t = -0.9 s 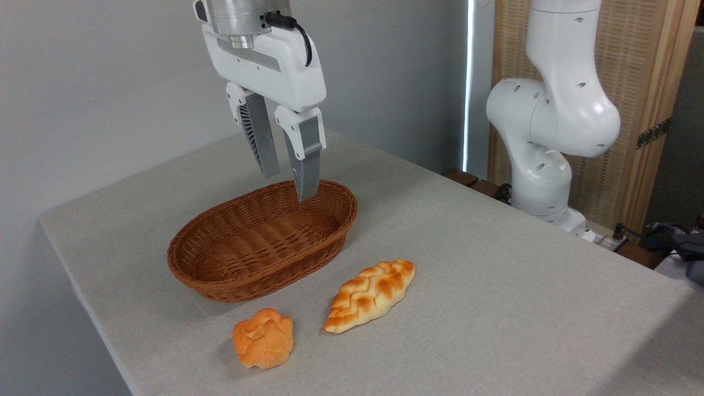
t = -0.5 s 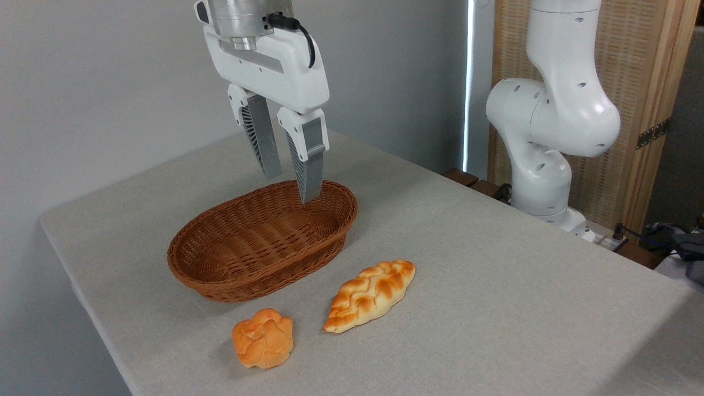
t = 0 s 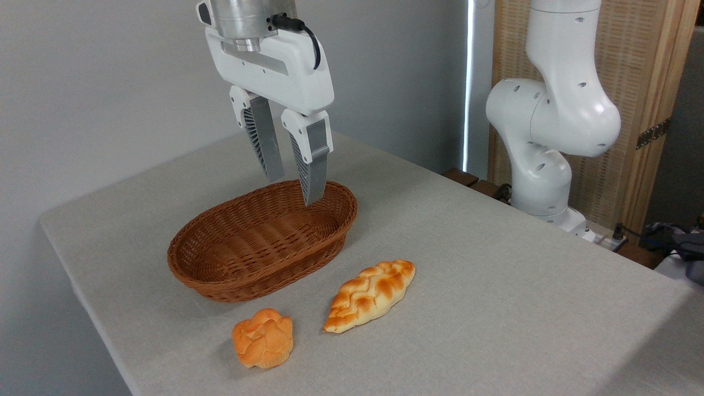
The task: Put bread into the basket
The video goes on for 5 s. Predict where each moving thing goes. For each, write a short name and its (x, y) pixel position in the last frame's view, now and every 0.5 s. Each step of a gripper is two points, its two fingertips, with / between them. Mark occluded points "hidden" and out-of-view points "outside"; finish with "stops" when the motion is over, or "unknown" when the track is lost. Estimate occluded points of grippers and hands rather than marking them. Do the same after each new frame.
long braided bread: (370, 295) (370, 295) (370, 295) (370, 295) (370, 295) (370, 295) (370, 295) (370, 295) (370, 296) (370, 298) (353, 281)
white robot gripper with grey fingers: (276, 179)/(312, 204) (299, 176)/(338, 200) (338, 209)/(377, 230) (377, 242)/(416, 261) (375, 258)/(412, 278) (376, 269)/(411, 290) (375, 274)/(409, 296) (366, 280)/(399, 304) (361, 284)/(392, 307) (362, 283)/(387, 304) (348, 266)/(370, 286)

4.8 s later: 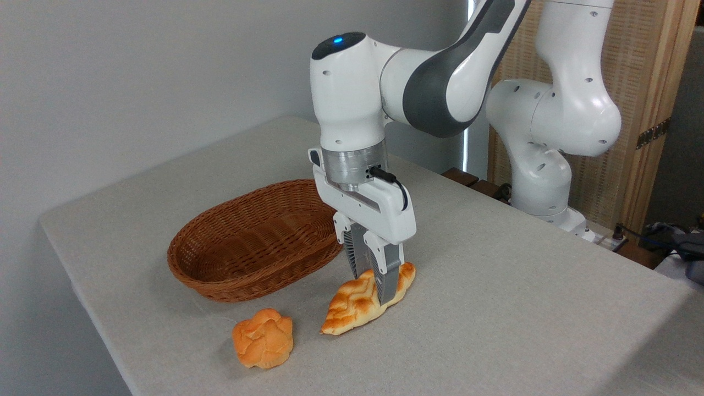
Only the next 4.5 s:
long braided bread: (368, 298) (330, 255) (297, 231) (274, 234) (250, 237) (246, 246) (251, 253) stops
white robot gripper with grey fingers: (363, 283)/(385, 303) (326, 241)/(348, 261) (294, 217)/(316, 237) (271, 221)/(291, 241) (248, 224)/(267, 246) (237, 223)/(259, 249) (237, 210)/(264, 235) (251, 195)/(285, 218) (268, 187)/(306, 208) (266, 187)/(305, 209)

